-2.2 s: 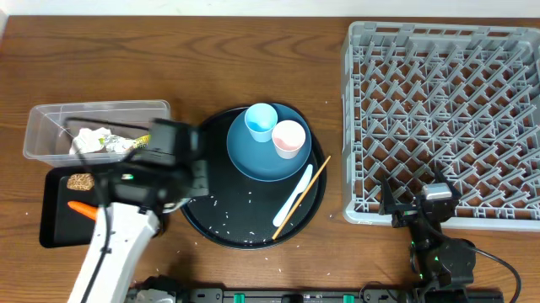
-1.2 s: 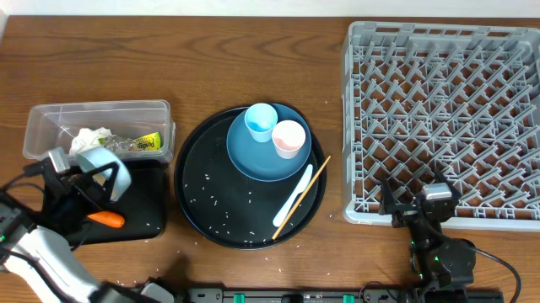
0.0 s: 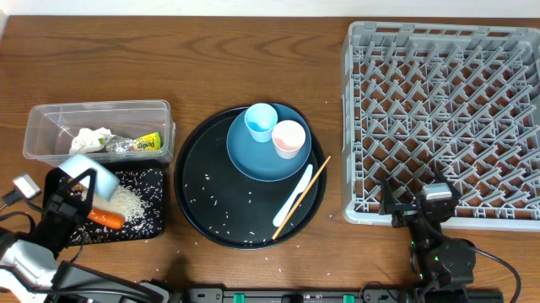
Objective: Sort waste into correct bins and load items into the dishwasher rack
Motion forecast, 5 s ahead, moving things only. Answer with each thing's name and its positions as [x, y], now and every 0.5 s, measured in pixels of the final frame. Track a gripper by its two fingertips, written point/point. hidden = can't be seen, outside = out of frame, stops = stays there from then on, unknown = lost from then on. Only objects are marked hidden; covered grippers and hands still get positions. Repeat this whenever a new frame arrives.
light blue bowl: [89, 178] [92, 173] [95, 171] [97, 171] [99, 170] [100, 168] [101, 167] [101, 166] [100, 166] [104, 162] [106, 162]
left gripper: [90, 170]/[94, 174] [93, 166]/[97, 169] [94, 163]/[98, 167] [96, 162]/[100, 166] [99, 161]/[103, 165] [99, 159]/[103, 162] [99, 157]/[103, 160] [97, 156]/[102, 159] [96, 155]/[100, 159] [99, 153]/[104, 156] [102, 152]/[107, 155]

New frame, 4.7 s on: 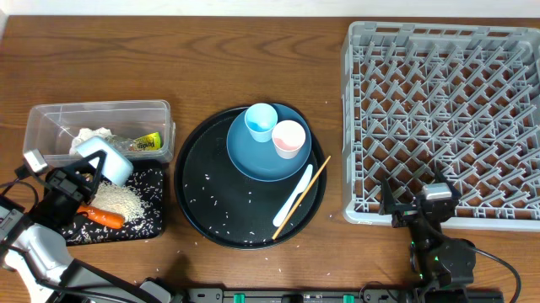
light blue bowl: [105, 161] [107, 162] [111, 174] [140, 159] [173, 175] [207, 191] [220, 197] stops
left gripper: [100, 151]/[105, 155] [103, 152]/[108, 156] [108, 160]/[112, 163] [148, 144]/[152, 148] [180, 158]/[186, 162] [213, 173]/[219, 176] [230, 159]/[240, 163] [238, 127]/[251, 132] [239, 115]/[254, 121] [240, 117]/[254, 122] [244, 118]/[257, 124]

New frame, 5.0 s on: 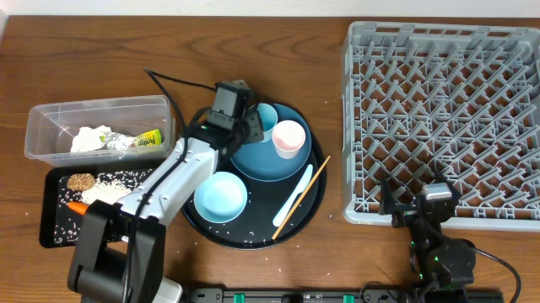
light blue cup: [261, 122] [262, 122] [258, 125] [253, 119] [255, 126] [257, 128] [273, 137] [278, 141] [278, 141] [275, 138] [274, 137]
left gripper: [244, 118]/[257, 124] [248, 119]/[256, 123] [246, 122]/[253, 125] [239, 117]/[245, 122] [239, 120]/[240, 130] [239, 121]/[240, 135] [253, 128]/[252, 145] [258, 131]/[257, 148] [258, 130]/[257, 148] [255, 128]/[255, 146] [254, 128]/[255, 147]
right gripper: [385, 179]/[438, 172] [385, 179]/[438, 172] [385, 179]/[438, 172] [385, 179]/[438, 172] [385, 179]/[438, 172] [363, 188]/[408, 169] [346, 198]/[372, 165] [336, 185]/[343, 158] [323, 170]/[322, 148] [305, 160]/[310, 133] [302, 160]/[306, 127]

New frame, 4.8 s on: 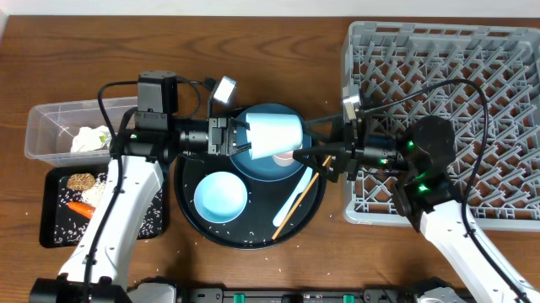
light blue cup: [273, 136] [276, 140] [276, 143] [276, 145] [275, 146] [275, 146] [274, 145] [280, 139] [327, 115] [429, 94] [455, 100]
left gripper: [252, 127]/[254, 145] [256, 130]/[255, 150] [256, 131]/[255, 152] [255, 133]/[254, 153] [254, 133]/[253, 153] [254, 133]/[253, 153] [253, 132]/[252, 152] [247, 122]/[246, 141] [228, 102]/[229, 109] [227, 97]/[229, 103] [226, 96]/[229, 101]
right gripper: [294, 154]/[302, 125] [315, 169]/[311, 129] [311, 173]/[309, 129] [300, 173]/[303, 128] [294, 171]/[300, 128] [289, 169]/[297, 128] [284, 166]/[296, 128] [290, 160]/[303, 123] [336, 135]/[350, 108] [436, 114]/[456, 99] [461, 121]/[486, 109]

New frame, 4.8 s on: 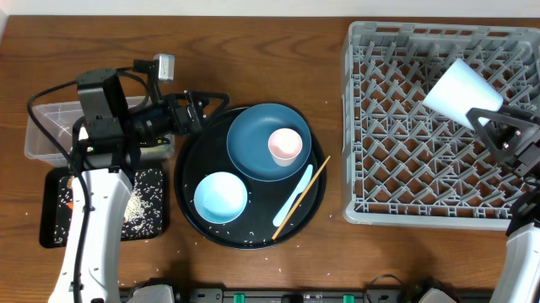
light blue cup: [463, 94] [444, 109] [392, 114] [395, 131] [398, 148] [390, 159] [383, 163] [379, 171] [371, 173] stops
right gripper: [469, 113]/[491, 103] [450, 132]/[478, 118] [404, 121]/[420, 116] [400, 135]/[417, 130] [396, 149]/[414, 143] [382, 157]/[402, 153] [374, 159]/[395, 157] [370, 168]/[392, 166] [364, 167]/[398, 163] [374, 173]/[390, 154] [388, 197]/[386, 162]

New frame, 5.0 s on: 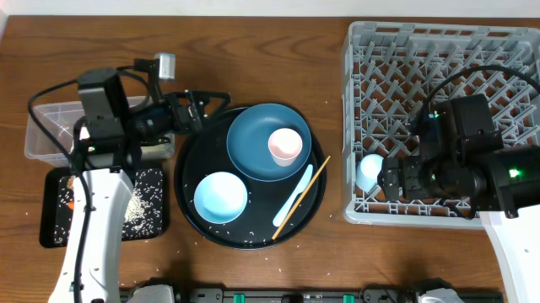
pink cup: [285, 146] [285, 146] [285, 146] [284, 147] [282, 139] [281, 128] [283, 135] [288, 141] stops
left gripper: [228, 95]/[230, 100] [247, 115]/[254, 122] [265, 135]/[277, 143] [271, 140]/[280, 147] [269, 133]/[275, 139] [264, 121]/[266, 130] [263, 124]/[263, 136] [265, 126]/[264, 141] stops
right gripper: [388, 197]/[386, 162] [389, 200]/[387, 164] [390, 202]/[388, 165] [391, 203]/[388, 166] [377, 194]/[388, 150] [350, 179]/[374, 128] [332, 177]/[339, 130] [322, 173]/[321, 125] [310, 166]/[302, 120] [308, 165]/[299, 120] [303, 165]/[296, 122]

